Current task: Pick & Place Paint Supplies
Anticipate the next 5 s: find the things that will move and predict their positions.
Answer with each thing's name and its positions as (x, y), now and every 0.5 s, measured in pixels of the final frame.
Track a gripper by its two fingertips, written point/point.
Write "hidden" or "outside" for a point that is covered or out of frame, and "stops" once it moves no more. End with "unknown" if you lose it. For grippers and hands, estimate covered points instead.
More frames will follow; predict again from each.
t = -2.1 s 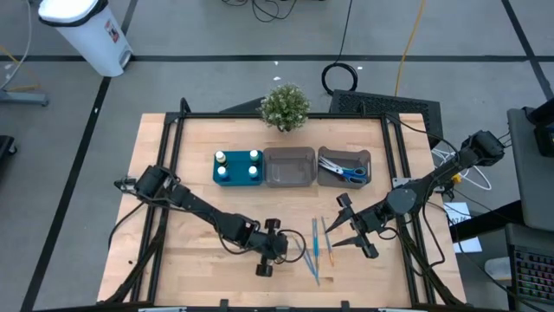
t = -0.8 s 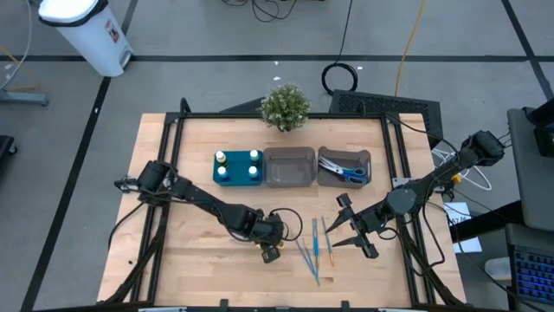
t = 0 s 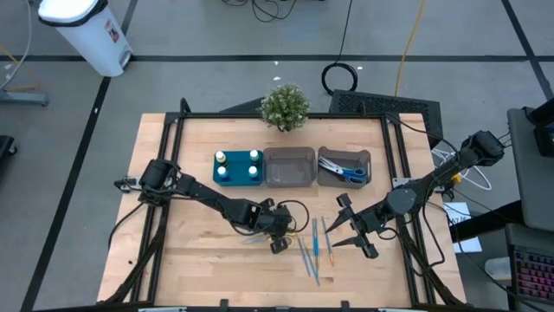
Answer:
yellow-handled scissors: (271, 237) (272, 237) (271, 237) (271, 237) (269, 232) (266, 227) (266, 221) (266, 214) (267, 211) stops
robot's left gripper: (286, 225)/(288, 230) (284, 220)/(286, 228) (278, 222)/(279, 229) (275, 222)/(277, 228) (275, 223)/(275, 225) (278, 219)/(278, 220) (280, 210)/(280, 210) (275, 201)/(276, 202) stops
robot's right gripper: (333, 245)/(326, 233) (333, 246)/(326, 233) (332, 246)/(326, 233) (332, 246)/(326, 233) (332, 246)/(326, 233) (332, 245)/(326, 233) (315, 233)/(313, 221) (299, 212)/(299, 198) (286, 214)/(287, 200) (273, 216)/(275, 204) (272, 215)/(273, 208)

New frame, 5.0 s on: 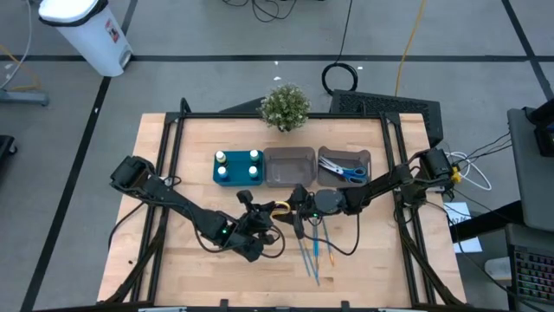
yellow-handled scissors: (269, 211) (271, 211) (274, 210) (305, 186) (332, 169) (345, 166) (344, 166) (342, 168) stops
robot's left gripper: (275, 203)/(276, 204) (277, 207)/(277, 208) (274, 214)/(277, 226) (267, 222)/(269, 236) (266, 215)/(268, 229) (261, 205)/(263, 218) stops
robot's right gripper: (272, 215)/(273, 208) (273, 213)/(273, 212) (278, 213)/(278, 212) (315, 185)/(315, 184) (339, 172)/(339, 171) (353, 166)/(354, 166) (352, 166)/(353, 165) (349, 165)/(351, 164) (348, 166)/(352, 163) (334, 184)/(335, 178) (341, 228)/(336, 213)

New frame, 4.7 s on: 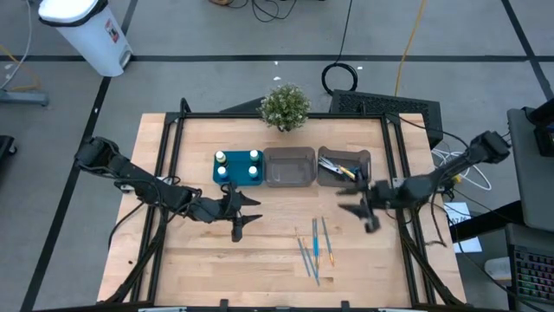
robot's right gripper: (338, 202)/(336, 191) (323, 206)/(326, 189) (346, 181)/(354, 170) (352, 175)/(357, 170) (356, 169)/(356, 168) (356, 167)/(357, 166) (349, 170)/(349, 170) (350, 171)/(351, 169) (351, 174)/(354, 171) (351, 170)/(353, 168) (349, 165)/(353, 162)

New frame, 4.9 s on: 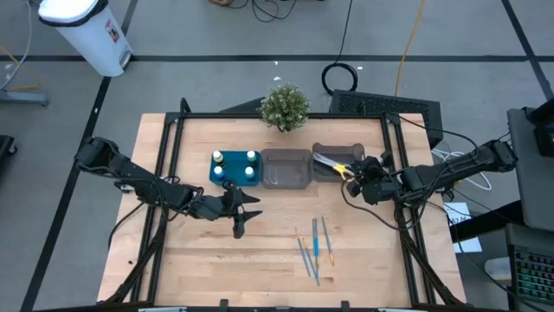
blue paintbrush: (327, 241) (327, 241) (327, 241) (327, 241) (327, 241) (327, 241) (328, 241) (329, 240) (335, 235) (341, 228) (347, 222)
robot's right gripper: (351, 163)/(354, 161) (341, 185)/(344, 181) (345, 176)/(346, 175) (336, 178)/(337, 177) (326, 202)/(326, 200) (340, 248)/(335, 240) (326, 274)/(320, 260) (329, 270)/(327, 261) (339, 257)/(338, 250) (352, 240)/(353, 235) (356, 237)/(357, 232)

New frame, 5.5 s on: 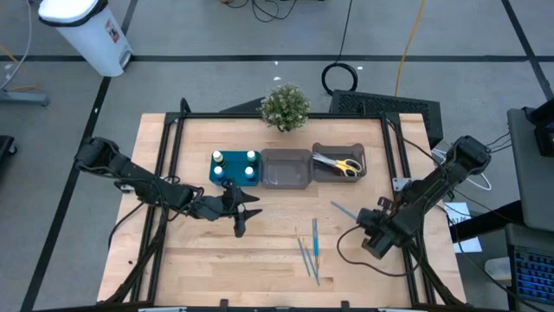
blue paintbrush: (353, 216) (354, 214) (353, 216) (345, 215) (316, 210) (304, 187) (305, 192) (300, 199) (293, 200) stops
robot's left gripper: (261, 200)/(263, 210) (261, 200)/(263, 210) (260, 200)/(263, 210) (261, 200)/(263, 210) (259, 178)/(265, 186) (267, 167)/(273, 178) (277, 179)/(280, 194) (275, 186)/(278, 198) (274, 188)/(277, 199) (274, 192)/(275, 200) (274, 195)/(275, 198)
robot's right gripper: (368, 225)/(370, 220) (372, 220)/(374, 216) (372, 218)/(372, 217) (361, 217)/(361, 217) (325, 215)/(325, 215) (309, 185)/(309, 185) (314, 199)/(314, 199) (310, 204)/(310, 204) (305, 204)/(305, 204) stops

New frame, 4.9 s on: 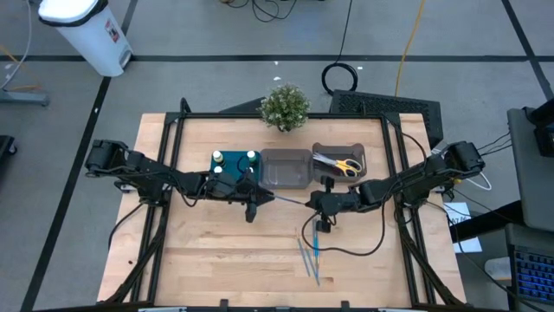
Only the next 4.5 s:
blue paintbrush: (293, 200) (293, 201) (287, 187) (283, 174) (278, 176) (279, 177) (282, 173) stops
robot's left gripper: (274, 194)/(275, 198) (275, 196)/(275, 197) (274, 186)/(274, 186) (271, 176)/(272, 176) (269, 180)/(269, 180) (269, 177)/(269, 178) (275, 174)/(275, 175) (273, 170)/(277, 175) (277, 177)/(282, 187) (279, 189)/(279, 200)
robot's right gripper: (305, 204)/(305, 204) (305, 204)/(305, 204) (307, 207)/(308, 200) (314, 222)/(314, 211) (313, 223)/(312, 213) stops

